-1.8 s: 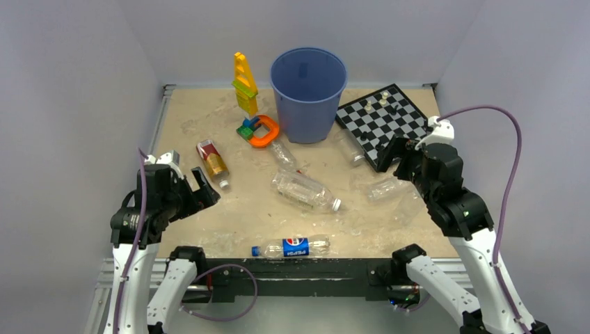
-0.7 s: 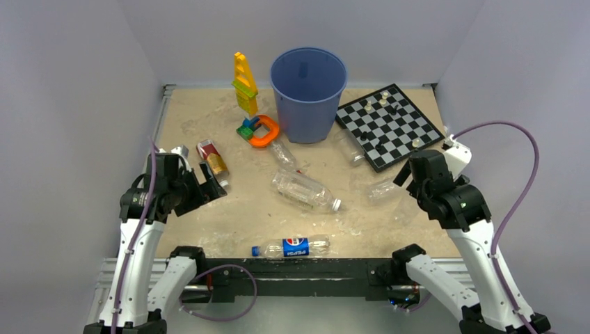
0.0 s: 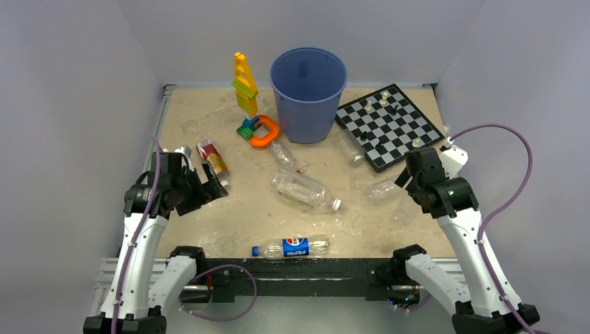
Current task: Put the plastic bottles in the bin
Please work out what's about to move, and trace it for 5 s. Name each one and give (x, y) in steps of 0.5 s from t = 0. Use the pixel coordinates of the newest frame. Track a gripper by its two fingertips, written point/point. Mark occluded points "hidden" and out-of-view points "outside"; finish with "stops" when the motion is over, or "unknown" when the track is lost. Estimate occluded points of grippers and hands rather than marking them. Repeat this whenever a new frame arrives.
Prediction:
clear bottle with blue-and-white cap: (410, 206) (410, 206) (415, 146) (389, 85) (325, 54) (311, 92) hidden hidden hidden hidden hidden
slim clear bottle with white cap: (395, 186) (395, 186) (395, 186) (395, 186) (395, 186) (395, 186) (395, 186) (395, 186) (396, 188) (417, 147) (373, 66)
robot's left gripper: (201, 205)/(226, 193) (201, 206)/(227, 195) (199, 207)/(225, 196) (194, 208)/(221, 196) (192, 209)/(219, 196) (188, 211)/(215, 196) (192, 209)/(219, 195) (194, 210)/(220, 196) (195, 210)/(221, 196) (194, 210)/(219, 196) (197, 206)/(222, 191)
robot's right gripper: (409, 181)/(434, 198) (411, 185)/(426, 195) (423, 163)/(431, 169) (418, 57)/(427, 61) (335, 37)/(343, 38) (308, 50)/(332, 51) (388, 105)/(414, 114) (394, 181)/(410, 200) (389, 182)/(399, 196) (409, 155)/(414, 162) (398, 38)/(407, 42)

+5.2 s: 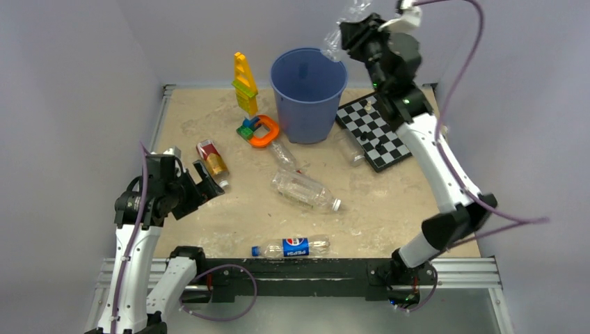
slim clear bottle with white cap: (347, 26) (303, 81) (297, 104) stops
short clear bottle: (349, 148) (349, 148) (349, 148) (349, 148) (349, 148) (351, 146) (363, 123) (350, 39) (309, 71) (304, 94) (304, 94)
robot's left gripper: (198, 206)/(222, 191) (196, 206)/(221, 191) (198, 210)/(222, 195) (197, 211)/(222, 196) (197, 211)/(221, 195) (198, 211)/(222, 195) (198, 210)/(222, 194) (198, 211)/(222, 195) (199, 207)/(223, 189) (196, 196)/(220, 179) (212, 191)/(227, 179)
robot's right gripper: (344, 25)/(353, 28) (320, 53)/(348, 58) (362, 119)/(390, 122) (346, 162)/(370, 159) (341, 157)/(364, 150) (344, 158)/(362, 153) (362, 139)/(384, 138) (334, 47)/(356, 47) (304, 65)/(331, 64) (338, 89)/(367, 87) (357, 115)/(387, 114)

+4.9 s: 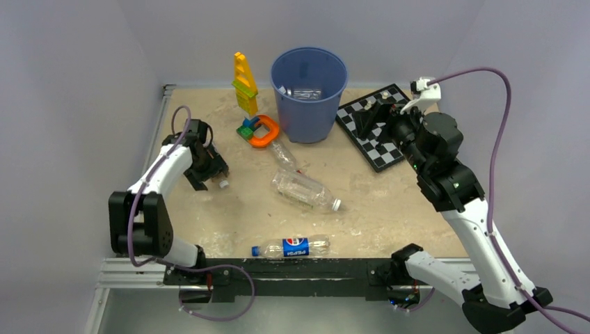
bottle with red and gold label: (213, 163) (213, 165) (208, 154) (239, 94) (279, 54) (305, 65) (310, 88) hidden hidden hidden hidden
clear bottle with red cap: (284, 157) (284, 157) (284, 157) (284, 157) (284, 157) (284, 157) (284, 157) (284, 157) (284, 158) (281, 126) (277, 73)
robot's left gripper: (207, 188)/(225, 176) (217, 191)/(228, 183) (216, 181)/(221, 178) (235, 139)/(242, 137) (285, 78)/(291, 77) (287, 79)/(310, 75) (256, 142)/(279, 135) (262, 163)/(282, 149) (271, 158)/(286, 147) (275, 156)/(281, 151) (257, 80)/(267, 77)
robot's right gripper: (354, 112)/(384, 111) (357, 119)/(386, 117) (360, 120)/(390, 119) (364, 123)/(394, 123) (381, 129)/(411, 131) (388, 138)/(418, 142) (379, 141)/(408, 145) (381, 143)/(409, 147) (380, 147)/(409, 150) stops

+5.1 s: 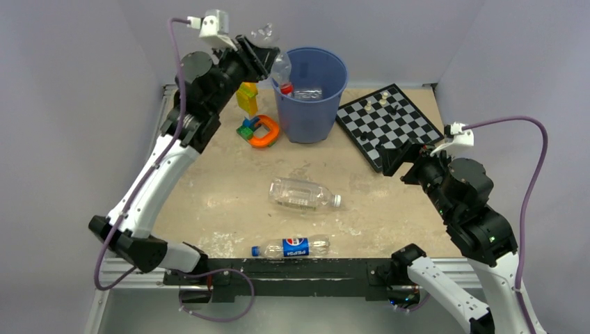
clear bottle with red cap: (276, 58) (303, 85) (310, 91) (314, 93) stops
Pepsi bottle with blue cap: (291, 247) (291, 247) (291, 247) (291, 247) (291, 247) (299, 216) (341, 93) (323, 45) (320, 68) (321, 77) (321, 77)
robot's left gripper: (264, 48)/(276, 48) (292, 43)/(318, 47) (235, 93)/(265, 95) (199, 197)/(228, 190) (179, 202)/(209, 191) (169, 204)/(198, 190) (179, 205)/(207, 191) (185, 205)/(213, 193) (182, 211)/(210, 199) (184, 214)/(212, 203) (185, 213)/(214, 202)
robot's right gripper: (381, 149)/(409, 152) (381, 149)/(410, 153) (361, 164)/(388, 158) (306, 220)/(323, 201) (283, 256)/(296, 230) (292, 247)/(295, 242) (323, 112)/(332, 110) (322, 35)/(331, 35) (300, 46)/(329, 43) (340, 120)/(367, 117) (310, 190)/(332, 179)

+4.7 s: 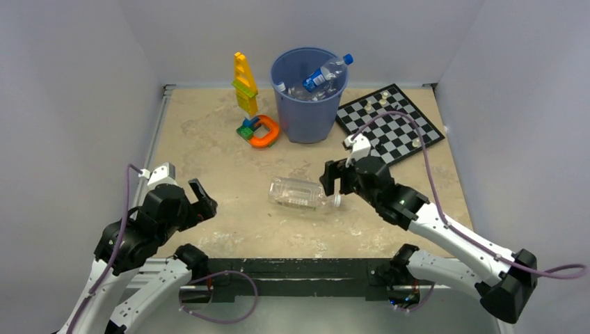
large clear bottle with white cap: (303, 195) (288, 192) (272, 190) (268, 193) (268, 193) (267, 192) (265, 192) (264, 191) (273, 181) (306, 136) (362, 38)
robot's right gripper: (322, 176)/(345, 169) (308, 198)/(329, 186) (286, 223)/(305, 212) (295, 188)/(318, 189) (306, 187)/(316, 208) (298, 194)/(308, 217) (292, 187)/(298, 210) (288, 176)/(293, 198) (297, 174)/(300, 183) (326, 144)/(331, 152) (407, 18)/(418, 26)

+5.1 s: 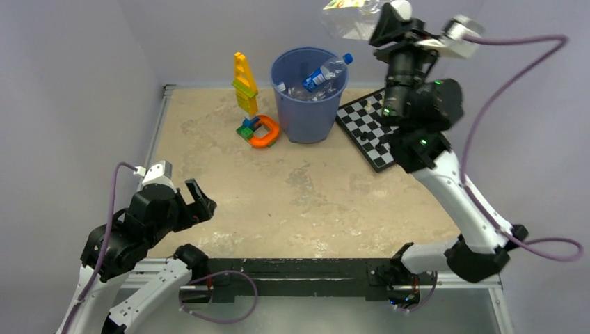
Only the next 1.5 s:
large clear bottle with white cap: (364, 14) (299, 77) stops
robot's right gripper: (383, 5)/(398, 12) (298, 55)/(329, 53) (346, 48)/(384, 50) (352, 152)/(383, 154)

